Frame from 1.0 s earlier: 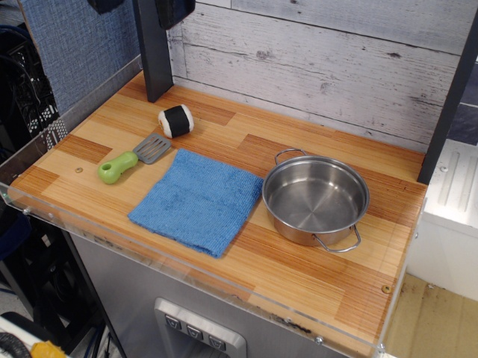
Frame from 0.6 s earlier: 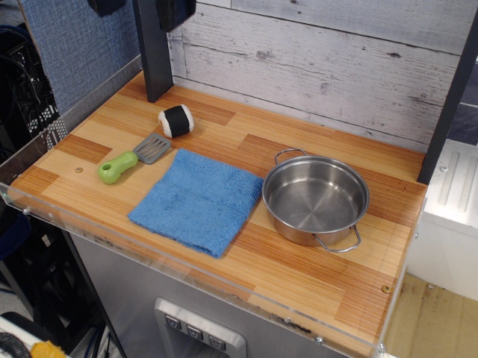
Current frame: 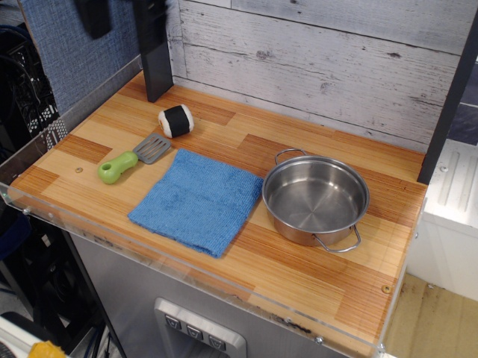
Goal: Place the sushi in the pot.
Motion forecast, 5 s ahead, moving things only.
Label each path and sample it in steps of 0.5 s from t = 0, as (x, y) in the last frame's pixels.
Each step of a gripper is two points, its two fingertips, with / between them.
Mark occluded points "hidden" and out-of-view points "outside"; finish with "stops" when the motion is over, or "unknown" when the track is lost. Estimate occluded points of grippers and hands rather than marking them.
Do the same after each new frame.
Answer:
black and white sushi roll: (176, 121) (176, 121) (176, 121) (176, 121) (176, 121) (172, 121) (170, 122) (197, 113) (291, 139) (317, 173) (330, 192)
green-handled gray spatula: (134, 158) (134, 158) (134, 158) (134, 158) (134, 158) (134, 158) (134, 158) (126, 169) stops
black robot gripper: (98, 37)/(150, 50) (80, 67)/(124, 76) (96, 81)/(137, 84) (134, 78)/(177, 88) (151, 110)/(192, 121) (149, 118)/(187, 128) (154, 120)/(181, 129) (177, 107)/(207, 119) (275, 128)/(308, 142) (302, 164)/(331, 182) (285, 135)/(326, 155)

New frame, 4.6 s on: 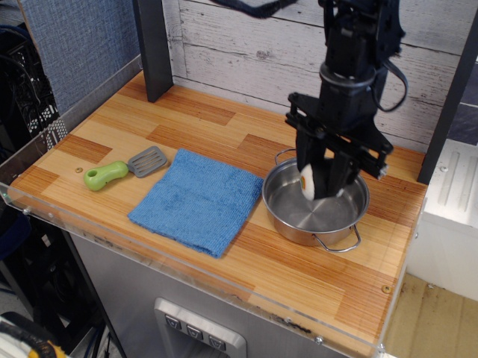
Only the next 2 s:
black and white sushi roll: (323, 180) (332, 196) (337, 206) (335, 209) (333, 211)
black robot gripper: (307, 172)/(335, 189) (280, 126)/(323, 147) (251, 90)/(303, 110) (218, 67)/(271, 82) (186, 45)/(240, 54)

